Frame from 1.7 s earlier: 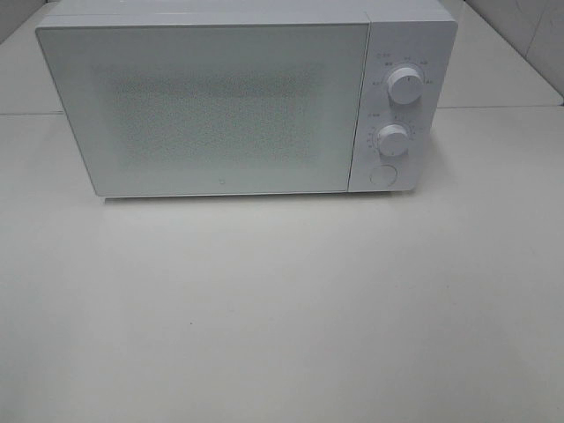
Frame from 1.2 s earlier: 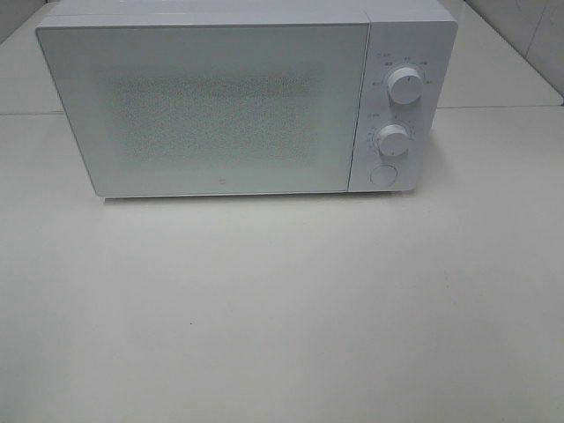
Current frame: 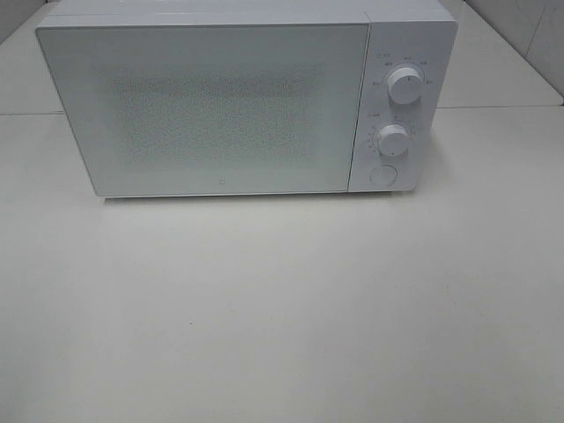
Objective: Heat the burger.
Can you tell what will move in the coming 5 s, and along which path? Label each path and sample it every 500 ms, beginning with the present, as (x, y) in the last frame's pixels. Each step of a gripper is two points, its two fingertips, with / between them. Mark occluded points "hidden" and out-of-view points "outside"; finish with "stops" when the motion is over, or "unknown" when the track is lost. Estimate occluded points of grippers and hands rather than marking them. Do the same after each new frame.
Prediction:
black robot gripper: outside outside outside outside outside outside (528, 119)/(529, 125) (473, 161)/(474, 168) (421, 174)/(422, 181) (391, 180)/(392, 186) (383, 176)/(384, 182)

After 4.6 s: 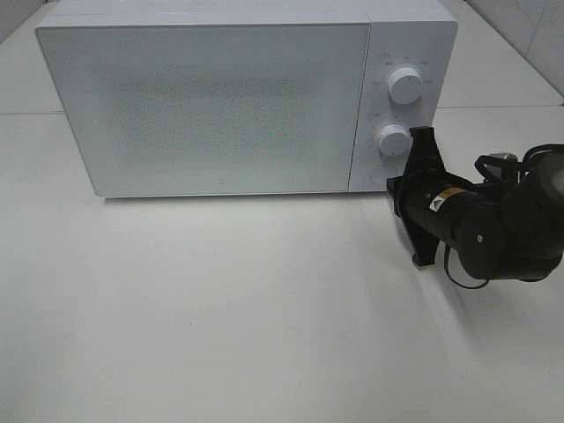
white microwave door: (211, 111) (211, 111) (211, 111) (211, 111) (187, 164) (167, 176) (147, 188) (130, 197) stops
black robot gripper: (388, 180)/(389, 186) (382, 175)/(383, 181) (376, 170)/(377, 176) (377, 169)/(378, 175) (376, 170)/(377, 176) (382, 168)/(383, 174) (387, 166)/(388, 172) (393, 162)/(394, 168) (401, 153)/(402, 159) (410, 145)/(411, 150) (409, 164)/(410, 169)

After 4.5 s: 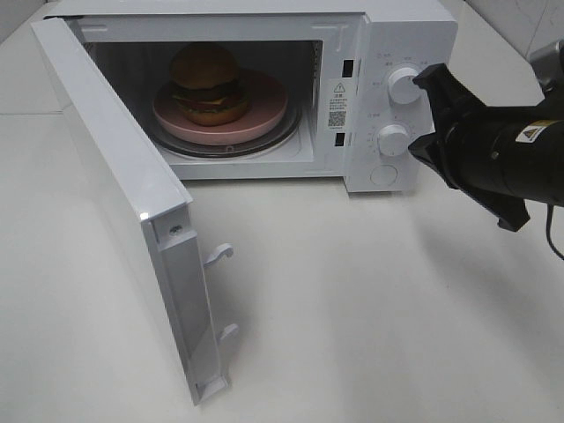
black robot gripper: (410, 145)/(411, 150) (409, 164)/(410, 169) (409, 183)/(409, 189) (412, 193)/(411, 204) (414, 171)/(412, 236) (422, 151)/(418, 264) (409, 131)/(407, 254) (379, 108)/(380, 226) (319, 101)/(324, 206) (266, 96)/(273, 189) (241, 95)/(247, 184)

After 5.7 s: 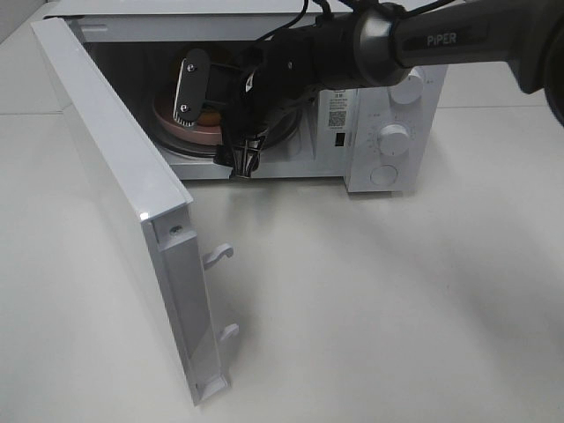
pink plate: (220, 107) (220, 107) (219, 107) (218, 107) (218, 108) (239, 114) (238, 119) (238, 126) (240, 141) (243, 155) (274, 160)
burger: (208, 85) (208, 85) (208, 85) (208, 85) (209, 85) (228, 88) (226, 93) (225, 103) (223, 114) (221, 126) (250, 130)
black robot gripper: (217, 78)/(215, 156) (216, 80)/(210, 154) (215, 84)/(205, 152) (213, 118)/(205, 157) (211, 133)/(210, 146) (219, 137)/(217, 150) (223, 144)/(222, 156) (230, 151)/(230, 165) (241, 167)/(240, 182) (252, 182)/(251, 200) (286, 194)/(285, 211)

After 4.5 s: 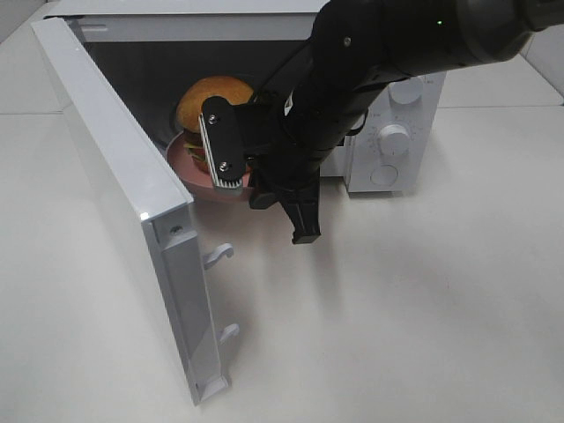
pink plate: (243, 155) (274, 160) (308, 166) (356, 180) (402, 197) (471, 185) (546, 198) (562, 216) hidden (562, 260) (562, 281)
burger: (221, 126) (250, 130) (282, 134) (332, 140) (385, 147) (460, 131) (540, 153) (562, 176) hidden hidden hidden
black robot gripper: (252, 182)/(251, 200) (286, 194)/(285, 211) (323, 207)/(323, 223) (373, 231)/(374, 249) (415, 264)/(416, 286) (477, 250)/(473, 274) (544, 261)/(542, 283) (562, 264)/(562, 286) outside (562, 264)/(562, 282) (562, 273)/(562, 291)

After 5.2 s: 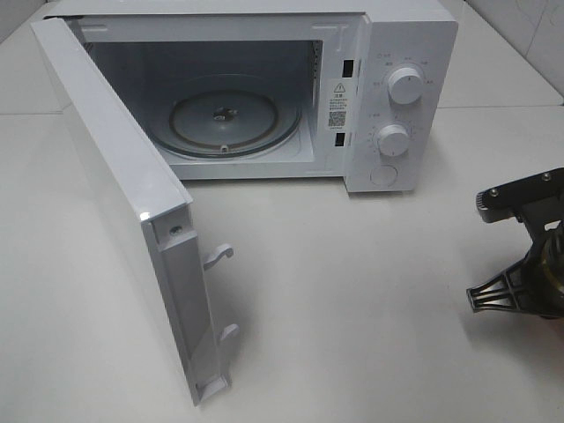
black robot gripper: (562, 278)/(562, 295) (562, 259)/(562, 295) (562, 241)/(562, 295) outside outside outside outside outside outside outside outside

